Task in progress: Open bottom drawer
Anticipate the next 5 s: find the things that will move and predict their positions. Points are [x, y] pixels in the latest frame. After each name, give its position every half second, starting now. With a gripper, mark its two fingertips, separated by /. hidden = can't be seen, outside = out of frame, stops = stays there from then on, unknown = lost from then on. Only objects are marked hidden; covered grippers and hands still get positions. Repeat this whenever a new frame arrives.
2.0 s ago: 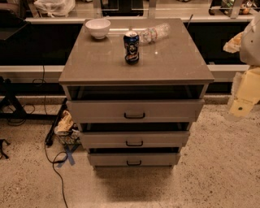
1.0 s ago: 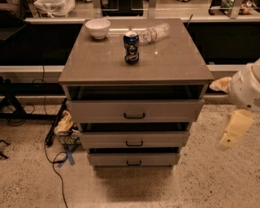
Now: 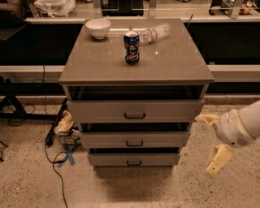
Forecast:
robot gripper with yellow fingers: [196, 118]/[209, 173] [190, 136]/[202, 186] [179, 149]/[188, 191] [176, 156]/[185, 197] [173, 157]/[182, 197] [165, 159]/[171, 198] [164, 158]/[169, 196] [163, 160]/[167, 197] [160, 160]/[166, 197] [158, 159]/[164, 195] [157, 158]/[162, 193]

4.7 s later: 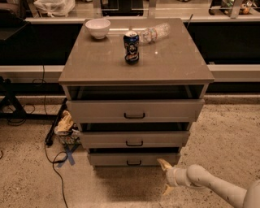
robot gripper with yellow fingers: [158, 159]/[163, 195] [156, 158]/[162, 193] [154, 157]/[160, 191] [150, 153]/[156, 186] [145, 150]/[151, 181] [142, 150]/[146, 177] [145, 151]/[147, 170] [149, 154]/[150, 166] [151, 156]/[151, 168] stops

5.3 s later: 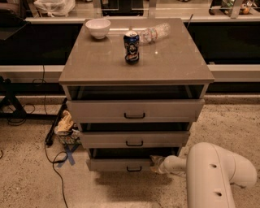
gray drawer with black handle: [134, 158] [134, 159] [134, 159] [134, 159] [134, 159] [134, 159] [134, 160] [134, 165] [134, 166] [134, 167] [134, 168]
robot gripper with yellow fingers: [151, 156]/[151, 168] [153, 152]/[154, 177] [156, 147]/[156, 177] [159, 148]/[157, 175] [160, 150]/[157, 174] [159, 156]/[158, 170] [160, 159]/[158, 169] [161, 167]/[159, 176] [162, 169]/[160, 178] [163, 170]/[161, 180] [163, 173]/[161, 182]

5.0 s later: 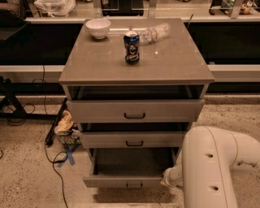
gray drawer with black handle: [134, 168] [134, 168] [134, 167] [134, 167] [134, 167] [134, 167] [134, 167] [134, 169] [134, 172] [134, 174] [134, 176]
robot gripper with yellow fingers: [163, 173]/[161, 182] [164, 171]/[161, 183] [166, 167]/[160, 185] [166, 159]/[161, 194] [162, 158]/[162, 194] [161, 160]/[164, 191] [163, 169]/[163, 187] [166, 174]/[166, 186] [168, 178]/[168, 191] [169, 183]/[169, 196] [170, 188]/[170, 201]

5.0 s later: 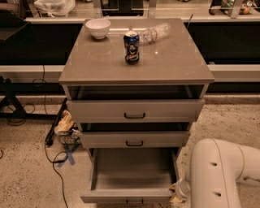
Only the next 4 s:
robot gripper with yellow fingers: [170, 188]/[170, 201] [170, 189]/[170, 202] [171, 192]/[171, 204] [171, 192]/[171, 206] [171, 189]/[173, 206] [172, 187]/[174, 206] stops

